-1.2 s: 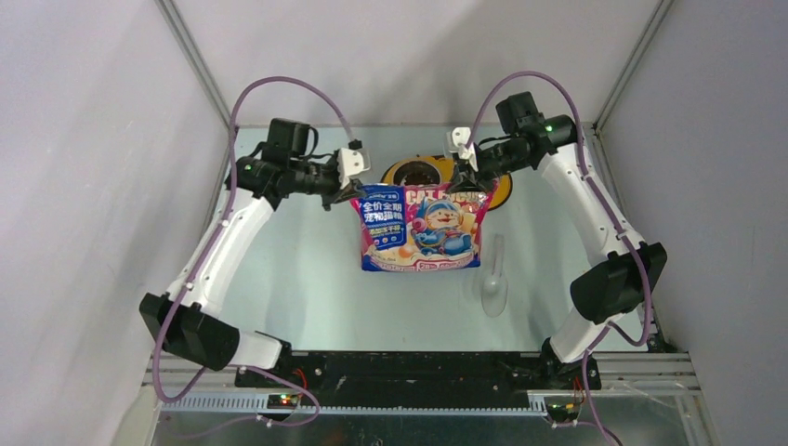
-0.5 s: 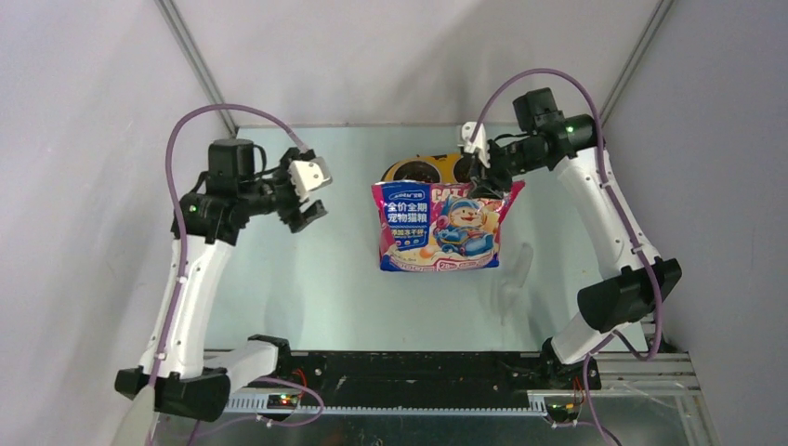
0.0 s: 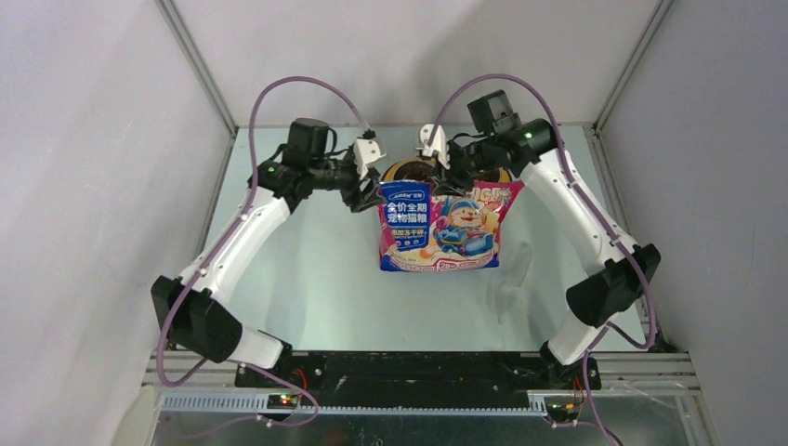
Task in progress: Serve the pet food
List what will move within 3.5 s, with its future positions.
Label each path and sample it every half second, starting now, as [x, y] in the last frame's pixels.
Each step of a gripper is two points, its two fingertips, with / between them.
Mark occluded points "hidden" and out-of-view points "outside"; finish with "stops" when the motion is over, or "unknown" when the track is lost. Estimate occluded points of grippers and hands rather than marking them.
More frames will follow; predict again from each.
clear plastic scoop: [511, 283] [488, 276] [500, 282] [502, 283] [502, 283] [500, 282] [494, 279] [502, 282]
robot's left gripper: [380, 177]/[388, 200] [396, 180]/[400, 198] [403, 189]/[403, 189] [406, 185]/[406, 185] [403, 185]/[403, 185] [394, 185]/[394, 185] [389, 184]/[389, 184] [299, 151]/[331, 170]
robot's right gripper: [431, 193]/[431, 182] [427, 191]/[427, 185] [430, 186]/[430, 186] [443, 184]/[443, 184] [464, 184]/[464, 184] [507, 187]/[507, 187] [529, 191]/[530, 185] [547, 183]/[563, 174]

